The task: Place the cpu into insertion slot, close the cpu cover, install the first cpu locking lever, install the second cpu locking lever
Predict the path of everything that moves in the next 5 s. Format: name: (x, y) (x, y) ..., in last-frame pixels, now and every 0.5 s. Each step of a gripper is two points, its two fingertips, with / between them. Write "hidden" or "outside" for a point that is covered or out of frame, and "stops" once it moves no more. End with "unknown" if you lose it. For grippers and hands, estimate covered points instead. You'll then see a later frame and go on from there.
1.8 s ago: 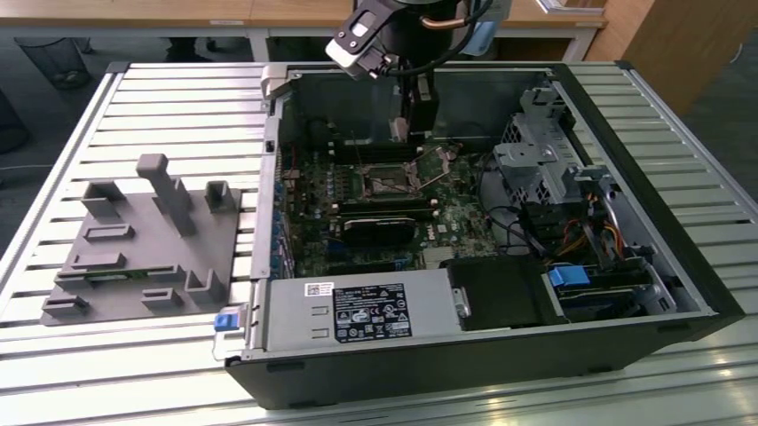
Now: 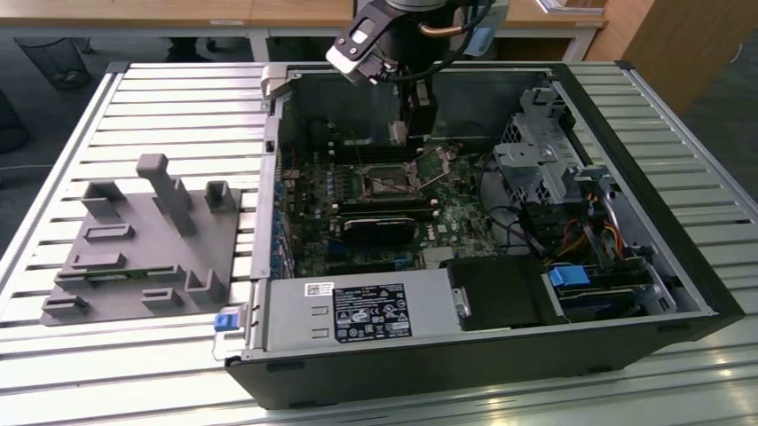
silver CPU chip: (407, 133) (406, 137) (405, 142) (404, 147) (403, 148) (403, 150) (403, 151) (401, 153) (400, 155) (397, 157) (395, 160)
gripper: (412, 158)/(407, 135) (411, 161)/(406, 138) (411, 166)/(405, 143) (410, 170)/(405, 147) (410, 173)/(404, 150) (410, 174)/(404, 151) (410, 175)/(403, 152) (409, 176)/(402, 154) (406, 177)/(400, 155) (404, 180)/(399, 158) (399, 181)/(395, 159)

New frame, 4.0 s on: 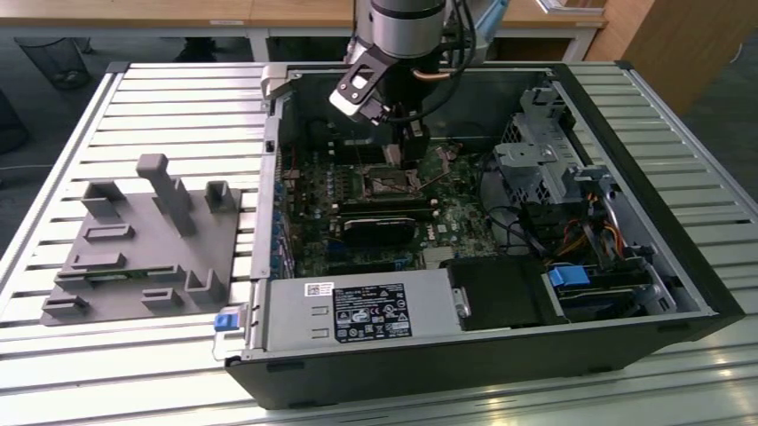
silver CPU chip: (400, 155) (397, 157) (395, 160) (392, 162) (389, 164) (388, 167) (387, 171) (387, 173) stops
gripper: (406, 177)/(400, 155) (404, 180)/(399, 158) (399, 181)/(395, 159) (397, 181)/(393, 160) (393, 185)/(390, 164) (391, 188)/(388, 167) (391, 192)/(388, 170) stops

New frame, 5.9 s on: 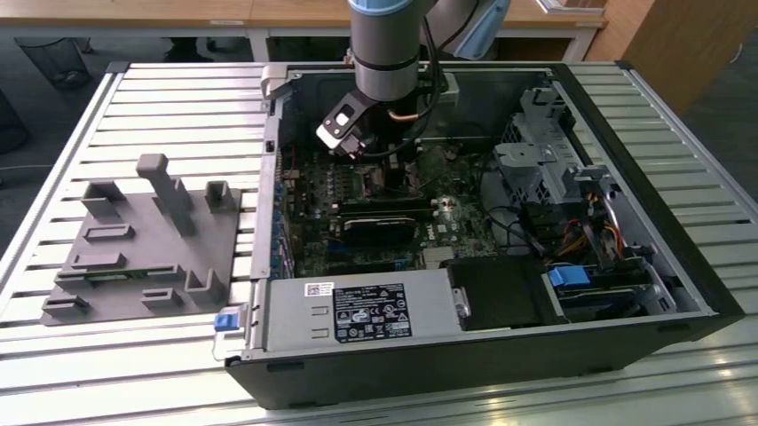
gripper: (391, 198)/(388, 177) (391, 199)/(387, 178) (391, 199)/(387, 178) (391, 201)/(387, 176) (391, 199)/(387, 175) (391, 194)/(388, 175) (391, 189)/(389, 179) (390, 185)/(389, 183) stops

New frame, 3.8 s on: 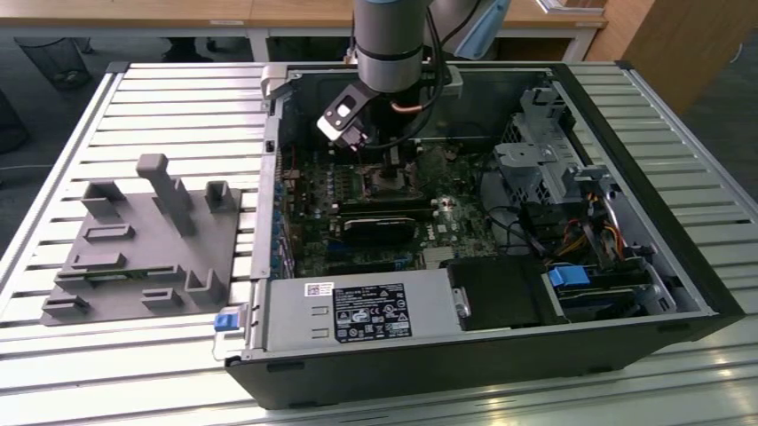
gripper: (390, 184)/(390, 183) (390, 183)/(390, 183) (390, 183)/(390, 182) (390, 182)/(390, 182) (390, 179)/(390, 179) (391, 174)/(391, 174) (391, 165)/(391, 165) (392, 155)/(392, 155) (393, 157)/(393, 157) (396, 162)/(396, 162) (409, 162)/(409, 161)

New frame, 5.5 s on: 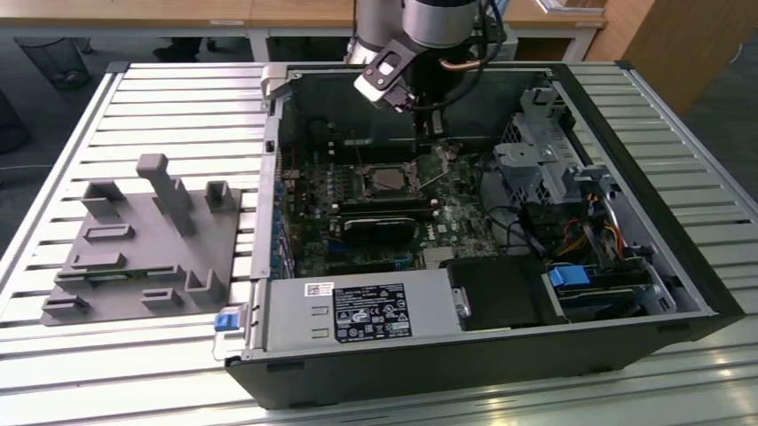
gripper: (421, 162)/(421, 161) (424, 163)/(424, 162) (431, 163)/(431, 163) (434, 163)/(434, 163) (439, 163)/(439, 163) (445, 163)/(445, 163) (448, 162)/(448, 162) (451, 162)/(451, 161) (455, 162)/(454, 161) stops

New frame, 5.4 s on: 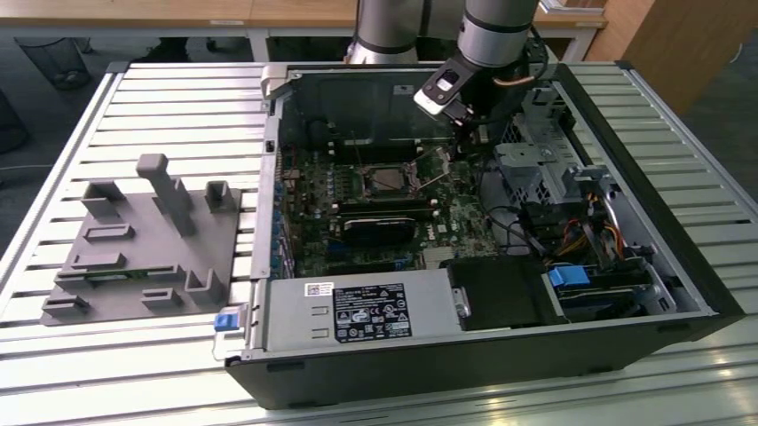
metal CPU socket cover: (431, 167) (429, 165) (426, 164) (422, 163) (418, 162) (414, 162) (410, 162) (405, 164) (399, 170) (392, 175) (388, 179)
gripper: (457, 166)/(457, 166) (452, 167)/(451, 167) (444, 167)/(444, 167) (437, 168)/(437, 168) (433, 169)/(433, 169) (428, 170)/(428, 170) (422, 171)/(422, 171) (417, 172)/(417, 171) (412, 174)/(412, 174) (404, 175)/(404, 175) (401, 176)/(400, 175)

